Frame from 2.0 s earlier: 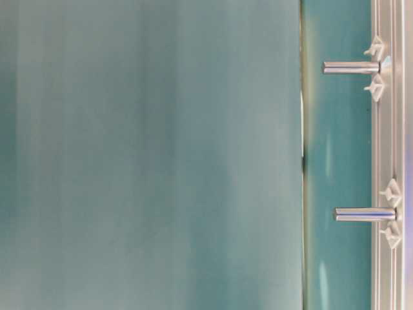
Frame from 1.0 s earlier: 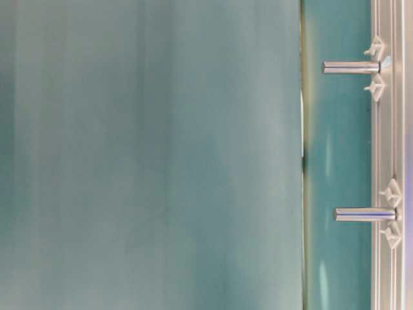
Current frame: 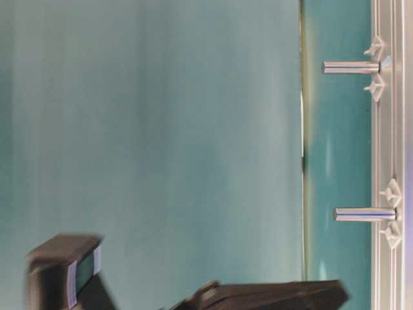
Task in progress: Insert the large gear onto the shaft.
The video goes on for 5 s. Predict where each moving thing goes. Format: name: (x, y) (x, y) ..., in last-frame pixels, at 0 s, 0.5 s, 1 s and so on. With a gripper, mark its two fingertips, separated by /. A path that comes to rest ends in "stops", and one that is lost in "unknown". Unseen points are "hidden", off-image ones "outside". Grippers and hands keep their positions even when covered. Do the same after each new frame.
black robot gripper: (347, 297)/(341, 285) (399, 272)/(394, 260) outside outside outside outside outside outside outside outside outside

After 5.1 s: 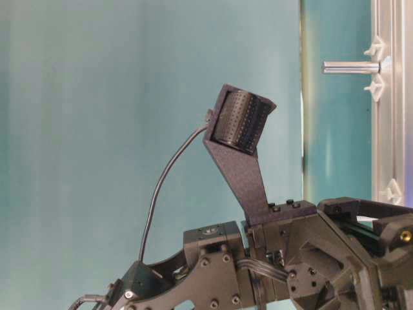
large blue gear: hidden hidden (412, 226) (345, 192) (289, 165) (259, 124) (275, 88) (284, 75) (290, 65) (305, 64) (322, 60)
black robot gripper: outside outside (412, 240)/(410, 221) (335, 195)/(317, 186) (281, 169)/(267, 163) (253, 129)/(242, 125) (272, 93)/(262, 92) (281, 78)/(271, 78) (285, 63)/(276, 65) (300, 62)/(291, 63) (318, 55)/(309, 58)

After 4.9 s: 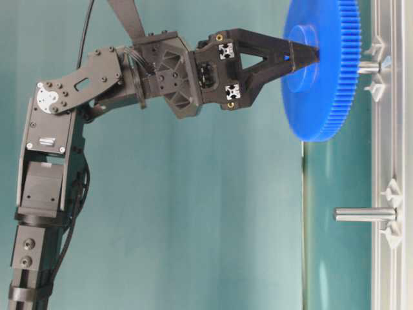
large blue gear: (321, 59) (323, 63) (316, 73) (320, 70) (331, 57) (326, 70) stops
black robot gripper: (318, 54)/(308, 57) (319, 57)/(310, 61) (314, 70)/(305, 73) (318, 64)/(308, 68) (330, 45)/(319, 51) (322, 66)/(312, 70) (322, 64)/(312, 68) (322, 62)/(312, 66) (321, 60)/(312, 64) stops

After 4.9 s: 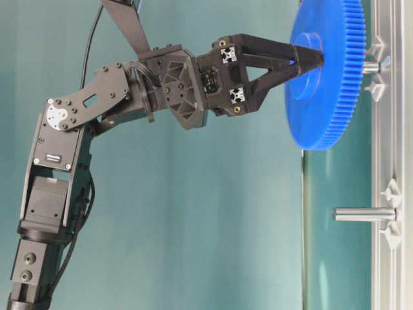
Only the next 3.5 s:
large blue gear: (326, 67) (326, 67) (369, 68) stops
black robot gripper: (323, 59)/(314, 63) (323, 58)/(314, 63) (297, 57)/(287, 60) (300, 54)/(289, 58) (293, 56)/(284, 59) (264, 68)/(257, 70) (252, 68)/(246, 68) (245, 67)/(239, 68)

